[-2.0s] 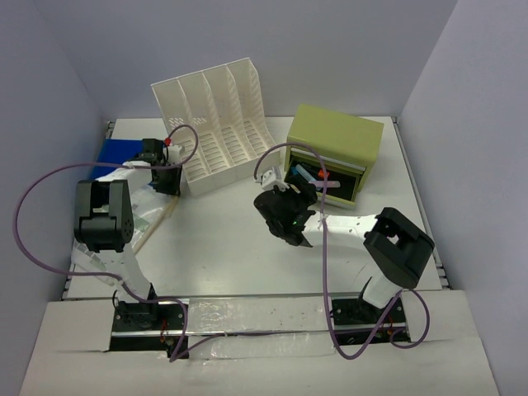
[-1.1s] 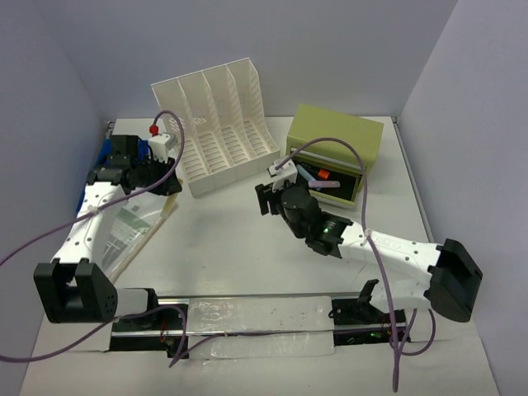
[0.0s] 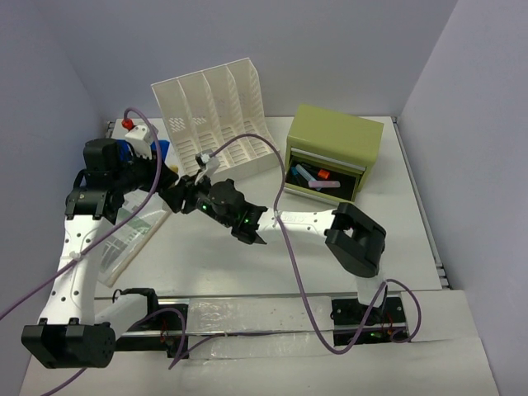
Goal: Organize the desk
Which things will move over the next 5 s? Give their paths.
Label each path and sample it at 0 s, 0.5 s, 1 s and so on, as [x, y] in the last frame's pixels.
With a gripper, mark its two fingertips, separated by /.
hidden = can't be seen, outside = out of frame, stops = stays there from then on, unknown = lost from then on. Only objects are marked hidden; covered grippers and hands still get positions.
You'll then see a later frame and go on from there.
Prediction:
yellow highlighter: [169, 184] [230, 168] [287, 158] [320, 168] [322, 175] hidden [323, 177] [324, 176] [325, 173] hidden hidden
green cabinet drawer: [322, 183] [322, 183] [322, 183] [322, 183] [322, 183] [322, 183] [322, 183] [322, 181] [324, 177] [326, 170] [327, 166]
robot's left gripper: [172, 174]/[178, 175] [160, 173]/[185, 181] [152, 189]/[178, 196] stops
robot's right gripper: [159, 192]/[169, 188] [189, 192]/[192, 190] [301, 166]/[303, 164] [326, 176]/[330, 171] [327, 181]/[333, 171] [312, 175]/[322, 176] [309, 196]/[314, 200] [312, 197]/[315, 200] [317, 194]/[319, 195] [328, 185]/[329, 187] [328, 177]/[329, 180]

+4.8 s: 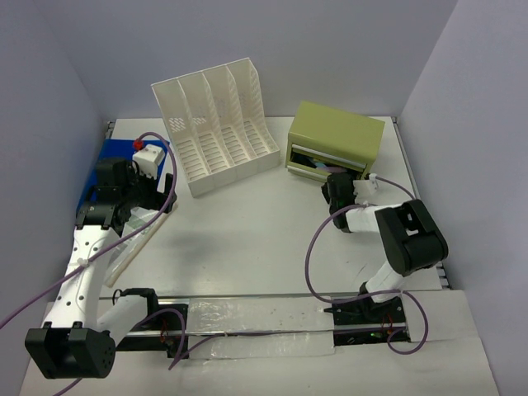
translucent document pouch: [122, 228] [122, 228] [122, 228] [122, 228] [122, 228] [122, 226] [121, 224] [115, 219] [122, 213] [137, 210] [144, 209]
robot's left gripper: [149, 187]/[176, 196] [148, 187]/[175, 196] [148, 187]/[175, 196] [149, 192]/[175, 201] [141, 218]/[165, 227] [146, 207]/[167, 218] [162, 208]/[162, 208] [146, 187]/[146, 187] [155, 181]/[155, 181] [158, 175]/[158, 175] [156, 174]/[156, 174]
robot's right gripper: [328, 182]/[329, 185] [327, 172]/[328, 175] [330, 171]/[330, 175] [334, 170]/[335, 174] [324, 176]/[326, 179] [313, 181]/[318, 184] [304, 186]/[310, 188] [262, 194]/[270, 193] [160, 201]/[185, 189] [138, 212]/[164, 204] [149, 203]/[156, 203]

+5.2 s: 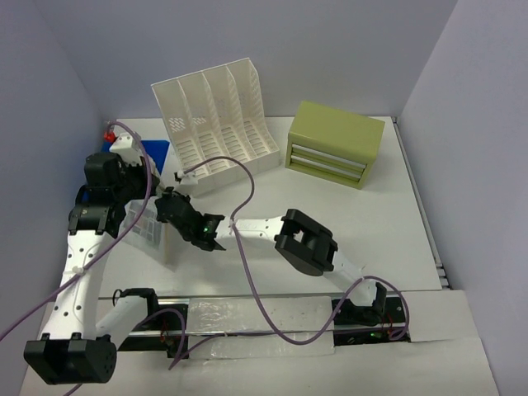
translucent document pouch: [146, 209] [159, 203] [148, 119] [179, 77] [214, 41] [227, 31] [228, 34] [228, 47] [229, 62] [231, 81] [233, 103]
robot's left gripper: [158, 178]/[158, 178] [123, 159]/[156, 162] [111, 182]/[145, 183] [120, 205]/[151, 208] [122, 204]/[152, 207] [119, 207]/[149, 209] [119, 208]/[149, 210] stops
robot's right gripper: [158, 201]/[158, 201] [166, 204]/[166, 204] [161, 133]/[161, 133] [215, 46]/[215, 46] [232, 59]/[232, 59] [233, 63]/[233, 63] [234, 58]/[234, 58] [231, 68]/[231, 68] [230, 81]/[230, 81] [234, 113]/[234, 113] [232, 128]/[242, 124]

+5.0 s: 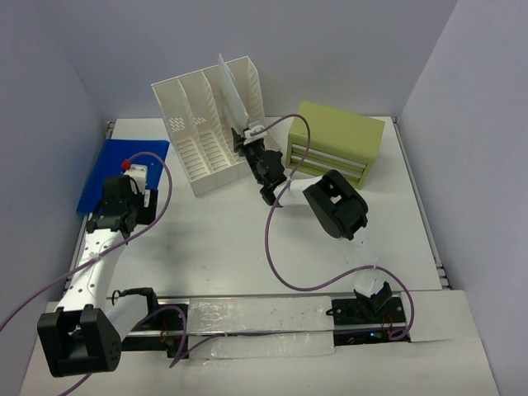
blue folder: [123, 177] [123, 177] [123, 176] [123, 174] [123, 173] [123, 171] [123, 163] [124, 154] [123, 148] stops
robot's left gripper: [117, 210]/[147, 213] [125, 211]/[152, 217] [113, 213]/[133, 220] [117, 202]/[132, 214] [133, 195]/[144, 209] [132, 192]/[143, 206] [127, 185]/[142, 196] [125, 165]/[141, 176] [123, 161]/[139, 171] [119, 148]/[128, 153] [124, 160]/[131, 165]
robot's right gripper: [232, 128]/[242, 124] [235, 132]/[255, 126] [214, 175]/[235, 162] [236, 195]/[257, 182] [245, 201]/[267, 189] [248, 201]/[270, 191] [248, 201]/[271, 190] [250, 200]/[273, 190] [249, 199]/[272, 188] [244, 200]/[267, 188] [242, 201]/[266, 189]

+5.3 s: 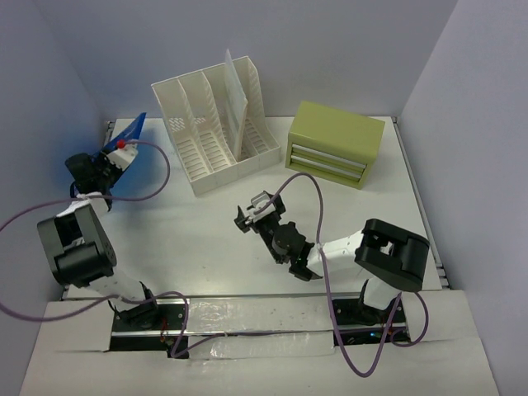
blue folder: [116, 153] [116, 202] [126, 226] [133, 234] [132, 233] [134, 229] [144, 219] [151, 225] [157, 231] [155, 230] [154, 228]
robot's left gripper: [108, 160]/[117, 166] [115, 186]/[122, 195] [127, 209]/[133, 219] [134, 214]/[139, 224] [138, 209]/[143, 220] [139, 202]/[145, 213] [84, 159]/[121, 172] [96, 170]/[128, 192] [130, 187]/[147, 219] [141, 188]/[155, 218] [151, 186]/[160, 214]
robot's right gripper: [238, 205]/[261, 191] [219, 219]/[237, 196] [184, 227]/[190, 198] [165, 227]/[168, 199] [152, 227]/[152, 206] [158, 224]/[158, 218] [165, 213]/[165, 210] [173, 215]/[174, 212] [181, 227]/[181, 224] stops

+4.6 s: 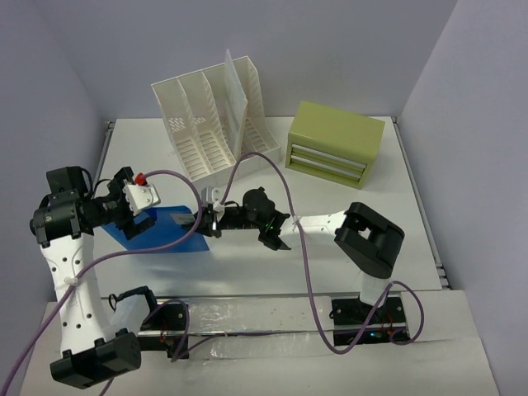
blue folder: [154, 229] [153, 228] [158, 221] [155, 216] [159, 225] [171, 218] [177, 153] [219, 70] [209, 84] [205, 102] [209, 108]
robot's left gripper: [143, 187]/[156, 218] [153, 190]/[161, 216] [159, 214]/[159, 214] [160, 215]/[160, 215] [148, 186]/[161, 216] [90, 164]/[129, 178] [52, 171]/[94, 172] [89, 195]/[122, 196] stops
robot's right gripper: [181, 228]/[181, 225] [181, 228]/[182, 225] [182, 221]/[182, 219] [169, 227]/[170, 214] [169, 219]/[169, 218] [183, 214]/[183, 213] [199, 160]/[199, 159] [227, 83]/[228, 82] [214, 93]/[215, 93] [211, 112]/[212, 112] [213, 121]/[215, 120]

